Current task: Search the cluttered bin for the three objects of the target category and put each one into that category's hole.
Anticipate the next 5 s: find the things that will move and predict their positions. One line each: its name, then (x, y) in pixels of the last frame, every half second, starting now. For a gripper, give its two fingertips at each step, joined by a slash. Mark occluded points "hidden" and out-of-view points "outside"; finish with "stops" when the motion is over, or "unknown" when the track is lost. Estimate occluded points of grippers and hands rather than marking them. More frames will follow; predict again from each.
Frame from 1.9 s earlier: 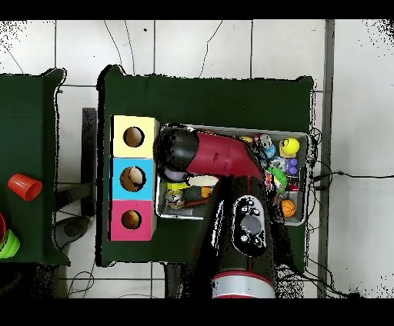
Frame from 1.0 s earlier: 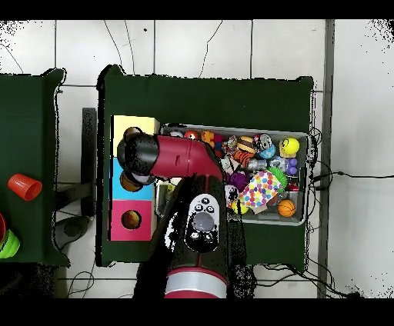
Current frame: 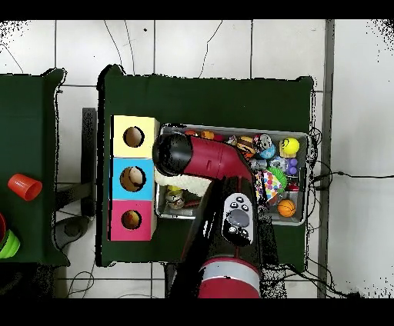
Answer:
cream cloth: (187, 169) (192, 169) (198, 169) (199, 169) (197, 169) (196, 169) (200, 171) (206, 172) (209, 171) (205, 165) (204, 165)
gripper: (182, 149)/(192, 157) (195, 153)/(203, 160) (200, 150)/(209, 157) (200, 150)/(209, 157) (198, 151)/(207, 159) (198, 156)/(207, 163) (206, 159)/(215, 167) (224, 163)/(233, 170) (237, 169)/(246, 176) (235, 168)/(243, 175) (230, 165)/(239, 172)

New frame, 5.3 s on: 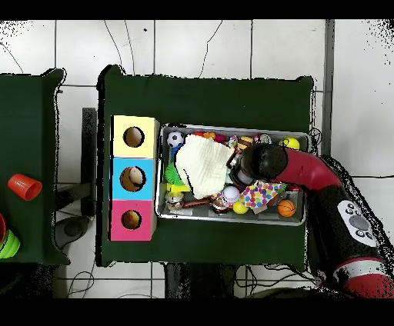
gripper: (232, 167)/(241, 174) (246, 162)/(257, 168) (261, 145)/(272, 152) (256, 142)/(266, 148) (246, 142)/(256, 147) (243, 145)/(253, 150) (241, 147)/(252, 152) (238, 151)/(248, 156) (237, 150)/(248, 156) (243, 153)/(243, 153) (243, 153)/(243, 153)

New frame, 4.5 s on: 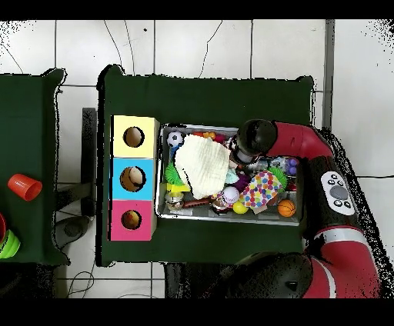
gripper: (243, 153)/(243, 153) (243, 153)/(243, 153) (237, 150)/(247, 155) (237, 150)/(247, 155) (237, 150)/(247, 155) (236, 151)/(246, 157) (235, 152)/(244, 157) (236, 151)/(243, 155) (239, 154)/(239, 154) stops

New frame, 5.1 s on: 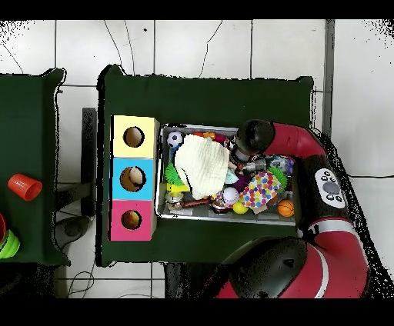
orange striped toy tiger: (238, 161) (238, 160) (237, 160) (236, 159) (233, 157) (228, 152) (214, 146) (198, 143) (172, 147) (163, 157) (165, 171)
gripper: (239, 154)/(239, 154) (240, 154)/(240, 154) (240, 154)/(240, 154) (239, 154)/(239, 154) (237, 153)/(237, 153) (230, 147)/(230, 147) (221, 140)/(221, 140) (206, 136)/(206, 136) (177, 139)/(177, 139) (164, 148)/(164, 148) (167, 162)/(167, 162)

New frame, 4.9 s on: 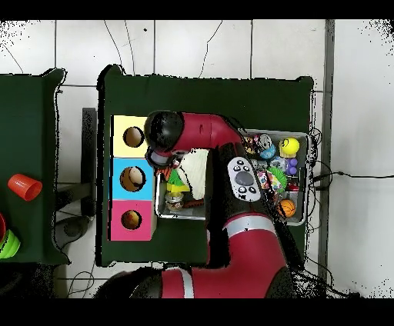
orange striped toy tiger: (164, 169) (168, 183) (174, 197) (171, 198) (154, 195) (131, 196) (126, 203) (134, 209) (141, 212) stops
gripper: (167, 162)/(167, 162) (171, 178)/(171, 178) (177, 186)/(177, 186) (177, 188)/(177, 188) (157, 180)/(157, 180) (133, 181)/(133, 181) (130, 190)/(130, 190) (138, 199)/(138, 199) (147, 201)/(147, 201) (151, 199)/(151, 199) (151, 202)/(151, 202)

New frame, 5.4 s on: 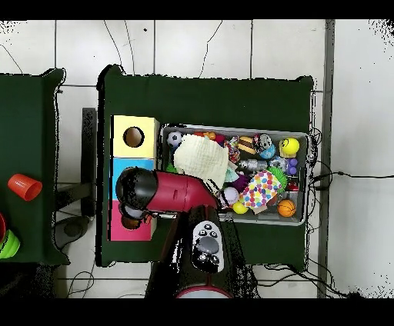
orange striped toy tiger: (142, 214) (132, 219) (123, 223) (123, 224) (124, 224) hidden hidden hidden hidden (131, 219) (131, 219)
gripper: (150, 204)/(150, 204) (138, 208)/(138, 208) (124, 211)/(124, 211) (125, 212)/(125, 212) (125, 212)/(125, 212) (127, 212)/(137, 219) (128, 213)/(138, 220) (129, 213)/(139, 220) (140, 213)/(150, 220) (155, 209)/(166, 217) (161, 196)/(172, 204)

